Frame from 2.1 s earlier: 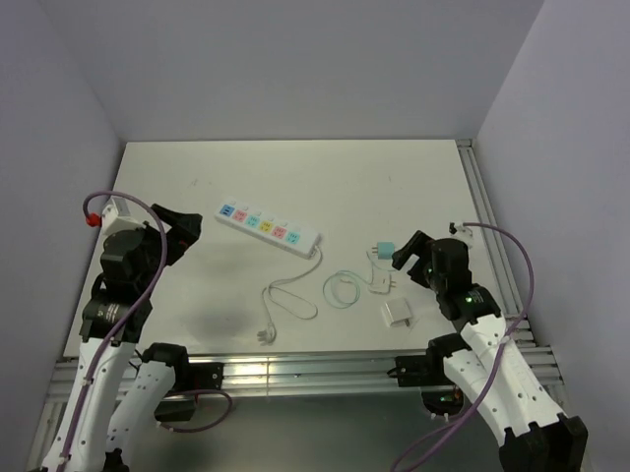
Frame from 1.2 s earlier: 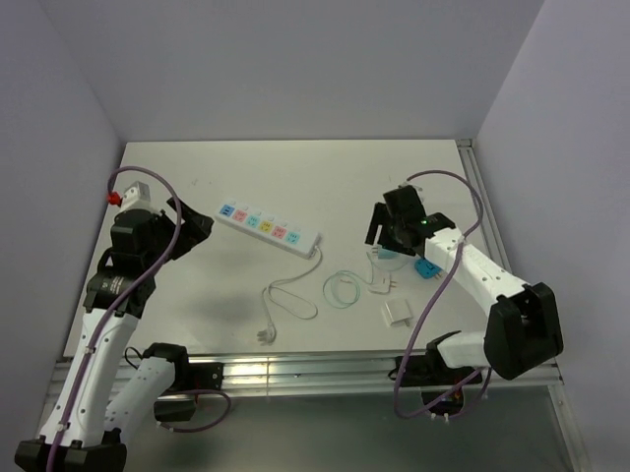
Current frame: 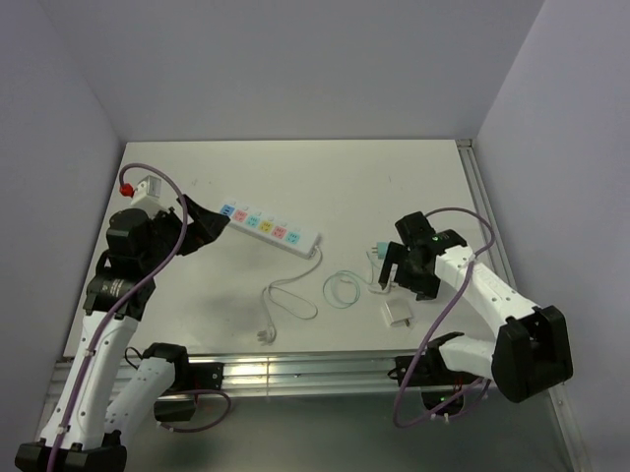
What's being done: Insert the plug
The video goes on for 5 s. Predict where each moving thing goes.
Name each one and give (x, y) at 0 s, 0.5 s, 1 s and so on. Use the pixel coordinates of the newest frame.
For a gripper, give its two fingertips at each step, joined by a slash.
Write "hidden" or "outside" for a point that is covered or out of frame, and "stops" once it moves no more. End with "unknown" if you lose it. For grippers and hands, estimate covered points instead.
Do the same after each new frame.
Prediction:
white charger plug: (397, 313) (397, 312) (398, 310) (397, 310) (395, 311) (394, 311) (395, 309) (377, 272) (320, 232) (292, 230) (287, 231)
robot's left gripper: (202, 229)/(227, 218) (203, 229)/(227, 219) (203, 230)/(227, 221) (210, 231)/(230, 224) (220, 234)/(235, 230) (223, 233)/(237, 230) (223, 234)/(237, 231) (230, 240)/(241, 239) (257, 244)/(274, 251) (268, 231)/(290, 239) (270, 229)/(287, 235)
robot's right gripper: (385, 287)/(416, 297) (383, 302)/(410, 307) (384, 305)/(408, 307) (384, 304)/(407, 305) (381, 276)/(387, 277) (379, 301)/(408, 304) (384, 309)/(405, 310) (358, 269)/(379, 272) (308, 220)/(323, 231) (282, 217)/(297, 230) (278, 219)/(292, 233)

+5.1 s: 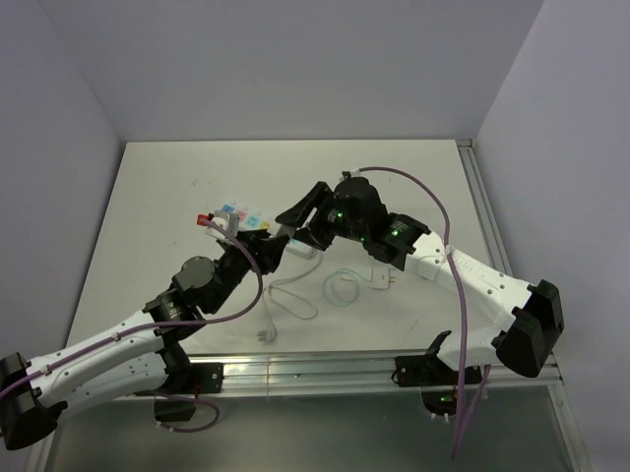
white charger plug: (286, 231) (284, 232) (276, 235) (267, 232) (271, 244) (281, 262) (283, 266) (283, 266) (284, 267) (281, 246) (281, 223)
robot's left gripper: (270, 229)/(287, 235) (271, 229)/(283, 233) (271, 230)/(282, 233) (269, 235)/(279, 238) (265, 246)/(272, 250) (283, 271)/(286, 277) (286, 273)/(288, 279) (286, 273)/(289, 279) (287, 275)/(289, 281) (285, 272)/(288, 280) (192, 240)/(219, 228)
robot's right gripper: (278, 218)/(291, 233) (275, 219)/(288, 233) (268, 219)/(281, 234) (268, 222)/(285, 234) (305, 234)/(315, 228) (296, 255)/(296, 240) (290, 264)/(288, 254) (287, 264)/(285, 257) (285, 271)/(281, 262) (281, 268)/(280, 261) (265, 188)/(274, 183)

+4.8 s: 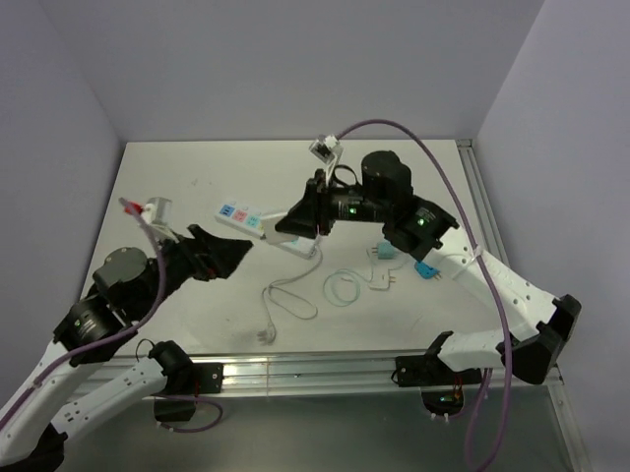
white charger plug: (279, 227) (284, 214) (289, 227) (300, 217) (290, 214) (291, 219) (297, 223) (294, 227) (290, 236) stops
white power strip with coloured sockets: (268, 228) (268, 228) (268, 228) (268, 228) (268, 229) (267, 231) (259, 247) (256, 255) stops
robot's left gripper: (224, 241)/(250, 241) (178, 237)/(205, 218) (191, 230)/(213, 212) (218, 166)/(226, 160) (250, 175)/(255, 173) (252, 205)/(254, 204) (244, 235)/(245, 234) (235, 222)/(248, 215) (217, 230)/(237, 217) (212, 233)/(231, 219) (210, 232)/(228, 219)
robot's right gripper: (275, 224)/(280, 218) (274, 206)/(283, 203) (283, 222)/(293, 221) (295, 212)/(305, 215) (285, 207)/(295, 212) (289, 211)/(299, 216) (293, 216)/(303, 219) (286, 222)/(297, 222) (285, 230)/(295, 230) (284, 235)/(294, 234) (284, 235)/(294, 234)

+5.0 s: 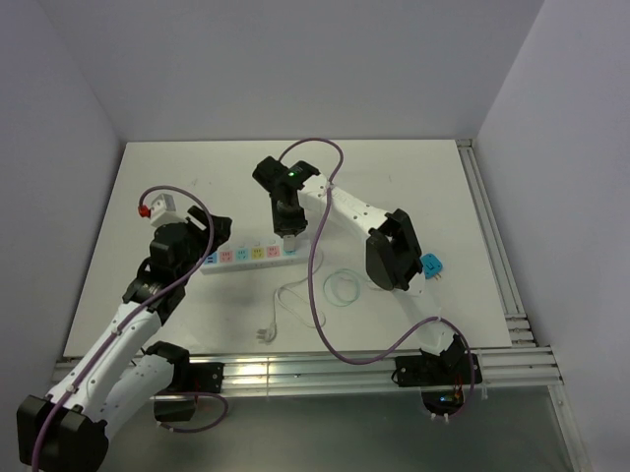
white power strip with coloured sockets: (256, 255) (256, 254) (257, 252) (257, 250) (258, 248) (258, 247) stops
robot's left gripper: (210, 232)/(228, 219) (209, 231)/(227, 217) (208, 229)/(226, 217) (207, 230)/(224, 218) (207, 234)/(224, 222) (206, 234)/(223, 222) (206, 240)/(221, 229) (203, 244)/(219, 232) (201, 247)/(217, 235) (201, 250)/(218, 236) (196, 239)/(214, 225)
robot's right gripper: (284, 235)/(294, 234) (283, 233)/(293, 232) (285, 232)/(295, 231) (285, 231)/(295, 231) (287, 231)/(297, 232) (288, 230)/(298, 232) (289, 230)/(298, 232) (290, 230)/(299, 233) (289, 231)/(298, 233) (289, 231)/(298, 234) (284, 244)/(308, 247)

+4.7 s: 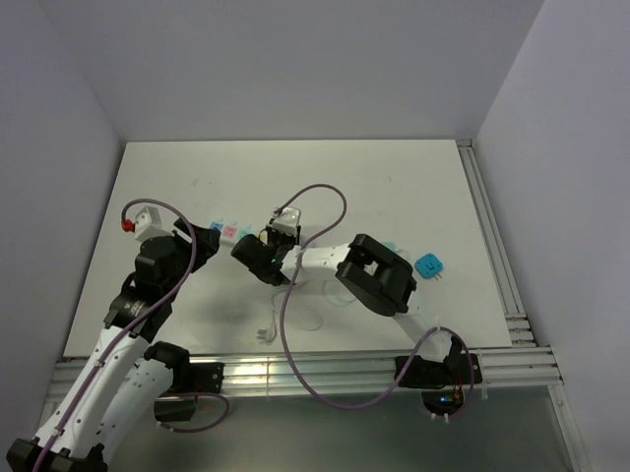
robot's left gripper: (199, 245)/(217, 231) (191, 241)/(210, 225) (215, 212)/(224, 206) (241, 213)/(245, 211) (242, 224)/(254, 218) (244, 225)/(255, 219) (245, 233)/(256, 226) (246, 239)/(256, 233) (251, 239)/(259, 234) (246, 242)/(254, 236) (245, 232)/(257, 224)
robot's right gripper: (289, 235)/(299, 238) (284, 251)/(310, 252) (291, 252)/(304, 251) (293, 220)/(293, 220) (293, 231)/(293, 231) (291, 231)/(291, 231) (292, 232)/(292, 232) (289, 231)/(289, 231) (277, 260)/(277, 260) (284, 253)/(291, 252) (280, 224)/(301, 222)

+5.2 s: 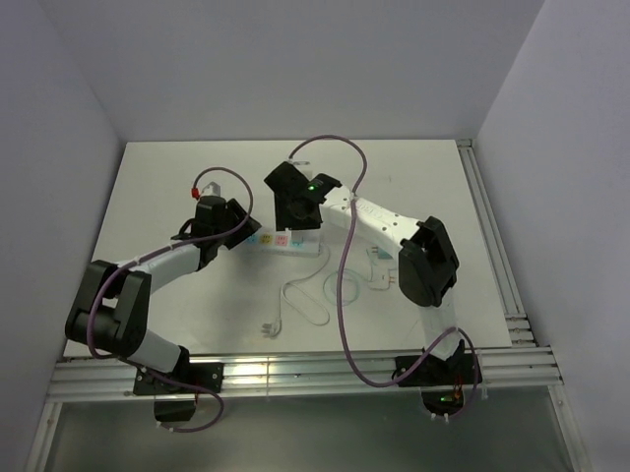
white charger plug: (297, 233) (297, 233) (298, 233) hidden (301, 223) (299, 218) (297, 215) (297, 215) hidden (297, 215) (297, 215)
robot's left gripper: (246, 234)/(259, 225) (247, 236)/(258, 229) (245, 235)/(258, 226) (244, 231)/(257, 221) (242, 229)/(256, 219) (240, 230)/(254, 221) (237, 229)/(251, 219) (236, 228)/(250, 219) (234, 226)/(248, 216) (234, 225)/(248, 215) (252, 232)/(267, 225)
robot's right gripper: (285, 227)/(305, 226) (291, 227)/(306, 227) (296, 226)/(306, 226) (298, 228)/(308, 228) (297, 220)/(307, 220) (296, 222)/(305, 221) (294, 220)/(304, 218) (293, 223)/(307, 220) (299, 227)/(321, 223) (358, 223)/(375, 225) (413, 243)/(431, 253)

